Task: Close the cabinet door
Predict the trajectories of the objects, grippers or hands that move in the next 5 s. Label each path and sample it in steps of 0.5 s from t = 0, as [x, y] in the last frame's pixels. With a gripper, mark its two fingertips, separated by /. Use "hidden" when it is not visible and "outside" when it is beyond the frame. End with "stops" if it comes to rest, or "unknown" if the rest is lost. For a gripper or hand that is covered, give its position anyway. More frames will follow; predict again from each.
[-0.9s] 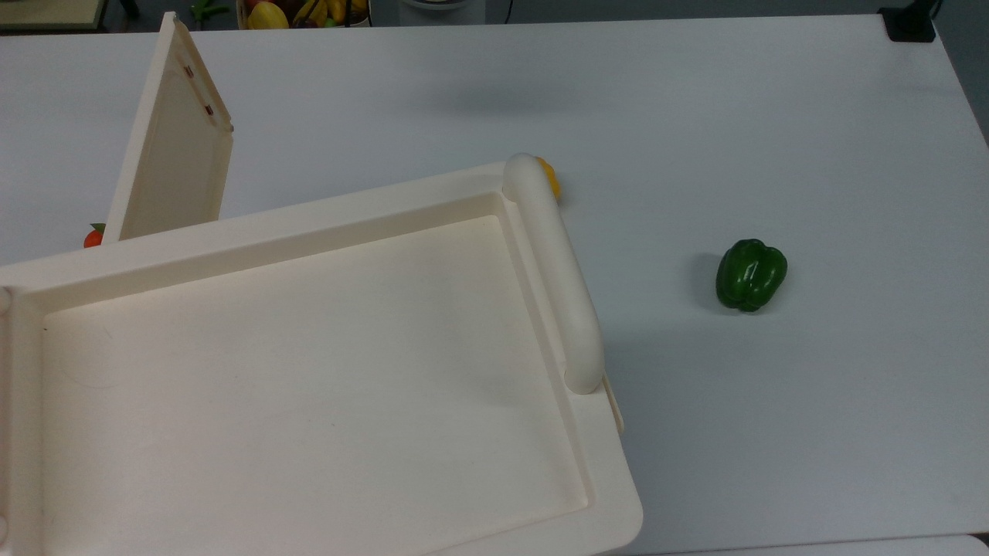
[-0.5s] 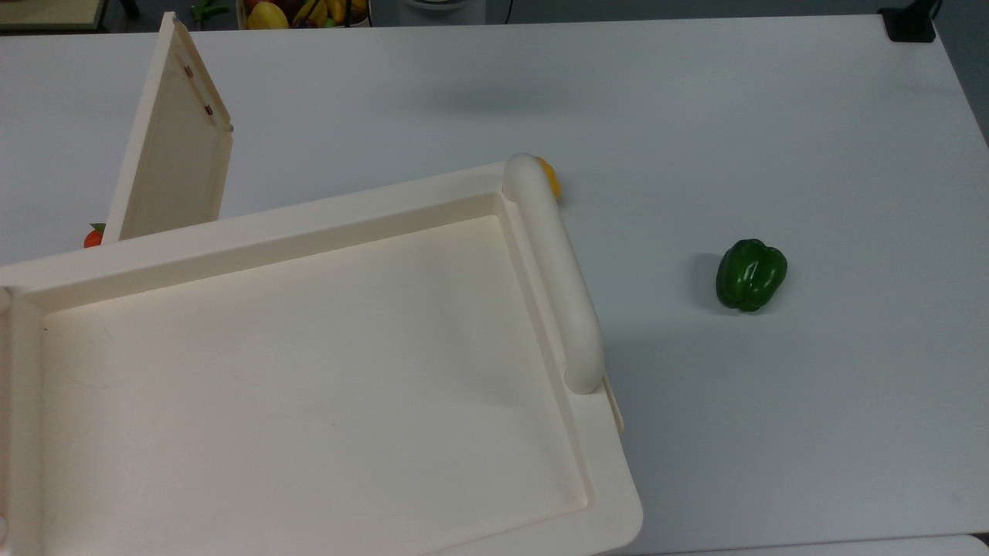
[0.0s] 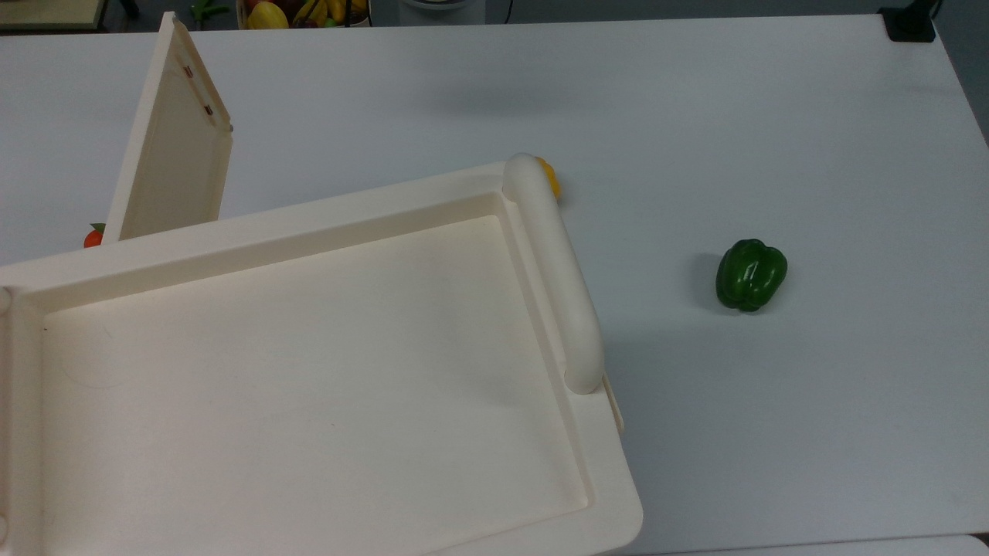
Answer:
cream cabinet door: [170, 167] [170, 167] [170, 167] [170, 167] [170, 167] [170, 167] [174, 167] [205, 171] [247, 182] [273, 196] [295, 211]
gripper: outside outside outside outside outside [92, 17]/[93, 17] [151, 70]/[151, 70] [231, 111]/[231, 111] [279, 149]/[279, 149] [307, 174]/[308, 174] [317, 204]/[317, 204]

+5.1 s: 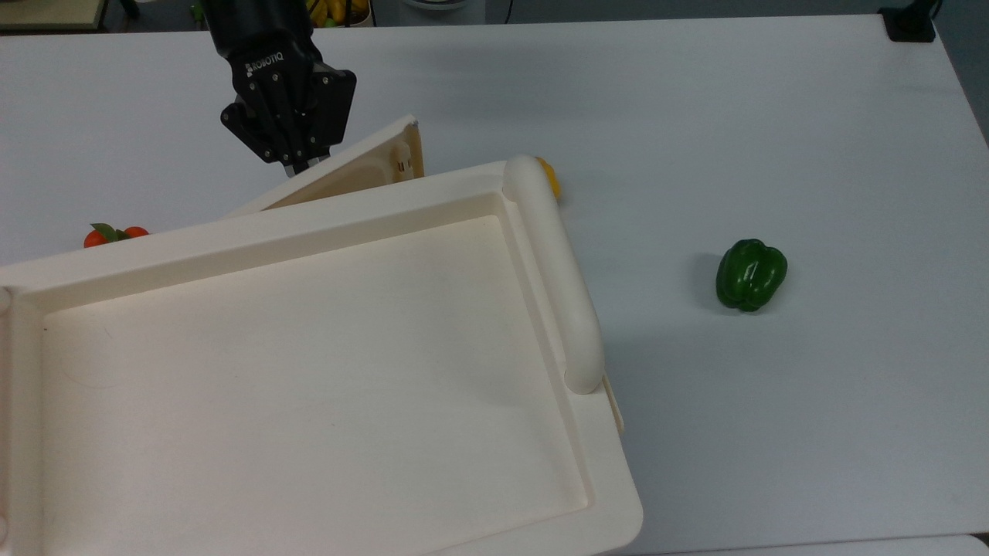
gripper: [320, 210]/[321, 210] [338, 223]/[338, 223] [358, 250]/[359, 250] [359, 266]/[359, 266] [358, 273]/[358, 273] [365, 259]/[366, 259] [361, 171]/[384, 164] [296, 48]/[372, 44] outside outside [361, 48]/[449, 46]

